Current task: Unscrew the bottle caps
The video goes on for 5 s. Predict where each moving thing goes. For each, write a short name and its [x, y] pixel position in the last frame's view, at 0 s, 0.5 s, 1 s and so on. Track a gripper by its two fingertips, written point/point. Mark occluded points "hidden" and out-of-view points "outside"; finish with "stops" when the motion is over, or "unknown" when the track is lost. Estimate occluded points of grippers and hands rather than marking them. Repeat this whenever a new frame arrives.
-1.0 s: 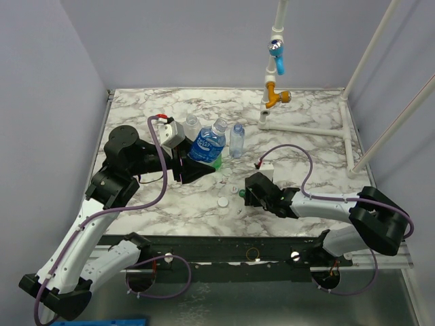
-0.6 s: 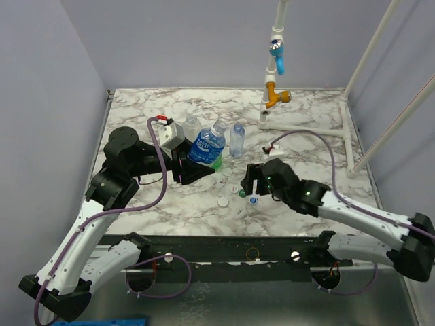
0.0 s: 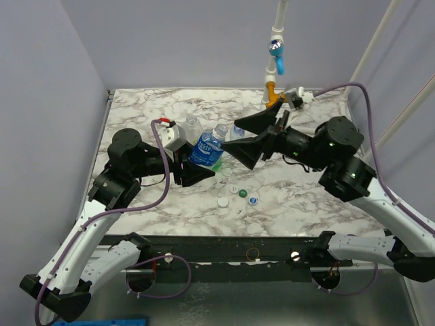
clear bottle with blue label: [206, 151] [208, 152] [224, 154] [237, 156] [248, 159] stops
robot's left gripper: [211, 158]/[215, 172] [212, 159]/[215, 173] [205, 152]/[215, 175] [174, 136]/[197, 147] [153, 135]/[178, 140] [145, 134]/[170, 137] [141, 135]/[166, 138] [136, 155]/[158, 156] [141, 161]/[162, 162] [140, 151]/[161, 152] [139, 154]/[160, 154]
robot's right gripper: [222, 143]/[234, 121] [206, 137]/[212, 126] [215, 132]/[220, 126] [241, 155]/[248, 151] [242, 148]/[249, 145] [238, 152]/[254, 147] [241, 148]/[265, 140] [300, 130]/[324, 138] [324, 148]/[343, 162] [319, 139]/[341, 148] [310, 151]/[332, 157]

